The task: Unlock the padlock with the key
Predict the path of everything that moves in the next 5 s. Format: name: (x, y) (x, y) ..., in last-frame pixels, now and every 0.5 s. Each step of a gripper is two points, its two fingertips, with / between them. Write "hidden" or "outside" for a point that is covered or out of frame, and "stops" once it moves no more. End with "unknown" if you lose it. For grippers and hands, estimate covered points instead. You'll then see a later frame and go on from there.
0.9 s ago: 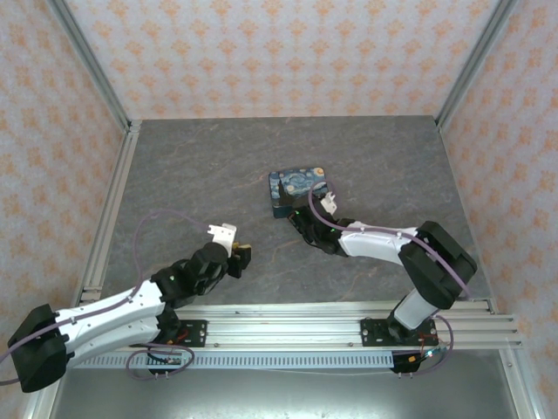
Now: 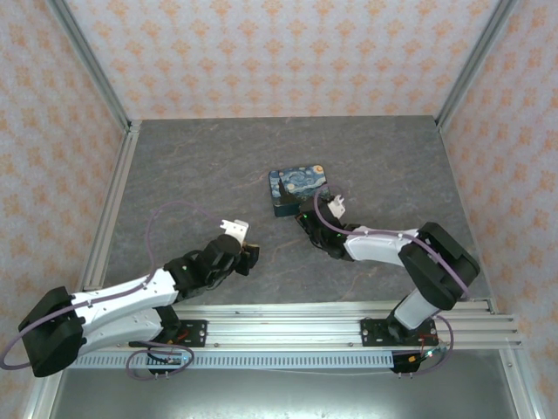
robot's left gripper: (246, 243)/(256, 247) (241, 229)/(262, 235) (219, 209)/(252, 217) (232, 192)/(264, 201) (236, 198)/(268, 207) (237, 199)/(268, 208) (214, 176)/(247, 184) (184, 184)/(216, 191) (170, 204)/(202, 204) (169, 199)/(200, 197) (169, 197)/(199, 195)
robot's right gripper: (305, 213)/(305, 213) (327, 210)/(327, 210) (360, 195)/(361, 195) (356, 203)/(356, 203) (357, 198)/(358, 198) (358, 193)/(370, 192) (376, 184)/(394, 185) (387, 196)/(419, 205) (387, 198)/(418, 209) (385, 190)/(414, 200) (388, 189)/(417, 200)

